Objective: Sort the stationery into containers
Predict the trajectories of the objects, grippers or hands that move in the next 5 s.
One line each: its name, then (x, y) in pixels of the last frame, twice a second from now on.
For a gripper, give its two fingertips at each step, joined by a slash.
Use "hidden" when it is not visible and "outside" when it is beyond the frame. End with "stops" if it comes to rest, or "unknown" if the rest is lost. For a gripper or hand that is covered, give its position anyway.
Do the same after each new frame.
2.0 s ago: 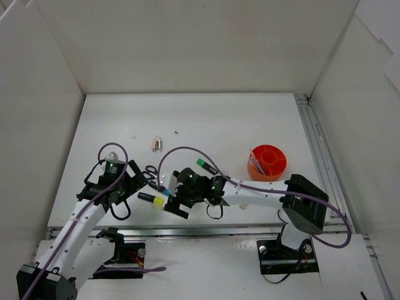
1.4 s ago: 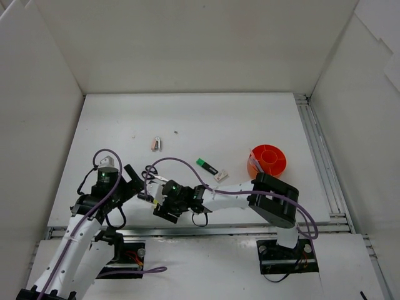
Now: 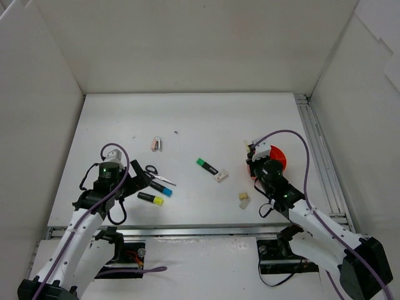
slim pale yellow pen: (251, 154) (258, 156) (258, 158) (259, 158) (259, 158) (259, 158) (259, 158) hidden (259, 158) stops
green-capped highlighter: (208, 167) (208, 167) (208, 167) (208, 167) (208, 167) (208, 167) (208, 167) (222, 146) (254, 125) (267, 130) (264, 139)
robot's left gripper: (130, 188)/(150, 179) (133, 181)/(153, 174) (136, 176)/(156, 170) (138, 174)/(157, 169) (135, 174)/(155, 168) (130, 179)/(150, 171) (129, 179)/(149, 171) (128, 178)/(148, 170) (132, 177)/(152, 170) stops
robot's right gripper: (249, 155)/(251, 155) (256, 158)/(258, 157) (252, 162)/(260, 158) (248, 158)/(270, 148) (212, 154)/(230, 141) (197, 167)/(211, 154) (200, 168)/(203, 164) (207, 149)/(211, 146) (261, 118)/(267, 118) (263, 125)/(268, 125) (262, 135)/(268, 135)

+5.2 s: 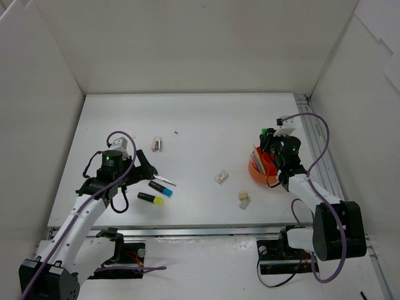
green-capped highlighter: (264, 141) (264, 144) hidden hidden (262, 154) stops
robot's left gripper: (134, 176)/(154, 169) (133, 175)/(154, 168) (132, 175)/(152, 168) (130, 180)/(150, 172) (128, 189)/(148, 178) (128, 188)/(148, 178) (127, 191)/(147, 181) (127, 191)/(147, 180) (128, 185)/(148, 176) (128, 178)/(149, 170) (133, 179)/(155, 172)
robot's right gripper: (262, 135)/(268, 135) (260, 140)/(266, 140) (258, 144)/(270, 143) (243, 129)/(266, 124) (184, 175)/(196, 157) (165, 197)/(173, 181) (163, 198)/(165, 192) (171, 189)/(173, 184) (216, 130)/(217, 123) (256, 132)/(253, 126) (280, 137)/(277, 132)

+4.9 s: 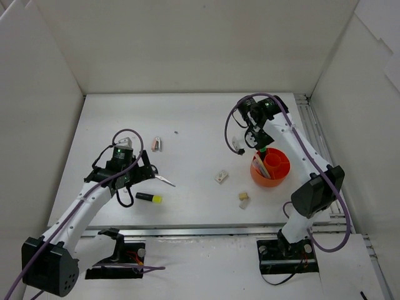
yellow-capped highlighter: (149, 197) (149, 197) (149, 197) (149, 197) (149, 197) (149, 197) (149, 197) (149, 197) (149, 197) (151, 195) (164, 176)
robot's left gripper: (131, 180)/(153, 173) (136, 173)/(158, 167) (136, 173)/(159, 167) (136, 173)/(159, 167) (137, 173)/(160, 167) (138, 179)/(160, 172) (136, 196)/(157, 185) (134, 209)/(149, 190) (138, 203)/(147, 190) (145, 193)/(148, 189) (159, 169)/(162, 165)
robot's right gripper: (279, 136)/(276, 130) (277, 144)/(273, 140) (277, 145)/(273, 141) (268, 145)/(265, 141) (270, 147)/(267, 143) (272, 154)/(260, 135) (267, 124)/(270, 97) (240, 120)/(263, 106) (243, 123)/(268, 117) (245, 129)/(271, 125) (216, 155)/(233, 141)

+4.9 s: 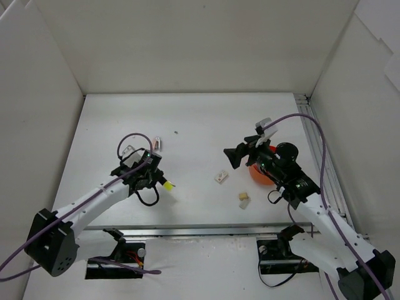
yellow-capped highlighter: (162, 180) (173, 161) (174, 159) (177, 161) (184, 160) hidden hidden (275, 120) (277, 129) hidden hidden
robot's left gripper: (156, 177)/(159, 174) (167, 157)/(171, 154) (169, 156)/(173, 153) (171, 157)/(174, 155) (164, 161)/(183, 151) (143, 167)/(164, 159) (134, 173)/(157, 163) (142, 167)/(163, 158) (148, 166)/(168, 156) stops
robot's right gripper: (224, 150)/(244, 138) (188, 176)/(199, 159) (176, 172)/(183, 158) (178, 167)/(179, 163) (182, 162)/(184, 158) (227, 131)/(229, 126) (262, 122)/(261, 118) (280, 126)/(278, 122) (280, 139)/(278, 135) (277, 146)/(274, 142) (276, 147)/(274, 144)

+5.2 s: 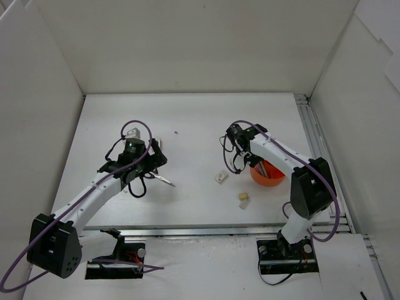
robot's left gripper: (146, 168)/(166, 159) (144, 168)/(164, 159) (143, 166)/(163, 157) (142, 165)/(162, 156) (132, 171)/(153, 162) (132, 176)/(152, 167) (134, 178)/(154, 170) (134, 178)/(155, 171) (134, 178)/(155, 171) (135, 178)/(156, 171) (137, 176)/(157, 169)
robot's right gripper: (273, 150)/(270, 147) (272, 154)/(266, 147) (277, 144)/(265, 123) (255, 116)/(261, 88) (215, 123)/(237, 111) (199, 158)/(222, 155) (204, 171)/(226, 173) (211, 173)/(226, 176) (220, 172)/(223, 173) (230, 145)/(233, 144) (283, 140)/(286, 141)

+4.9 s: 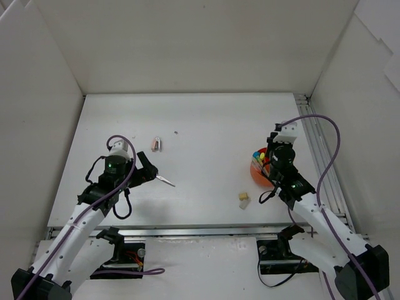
small pink stapler: (156, 144) (156, 144) (156, 144) (156, 144) (156, 144) (156, 144) (156, 144) (156, 144) (156, 144) hidden (187, 164)
robot's left gripper: (136, 176)/(156, 169) (137, 176)/(157, 169) (137, 176)/(158, 170) (137, 175)/(158, 169) (137, 175)/(157, 169) (136, 177)/(157, 172) (140, 151)/(160, 147) (145, 147)/(164, 147) (153, 149)/(162, 149) (159, 152)/(164, 152) (179, 162)/(183, 166)
robot's right gripper: (274, 137)/(278, 137) (294, 156)/(297, 158) (287, 162)/(290, 164) (284, 159)/(295, 165) (236, 161)/(260, 159) (219, 184)/(241, 177) (214, 179)/(235, 172) (217, 175)/(239, 169) (221, 174)/(243, 170) (221, 172)/(244, 169) (204, 160)/(223, 159)

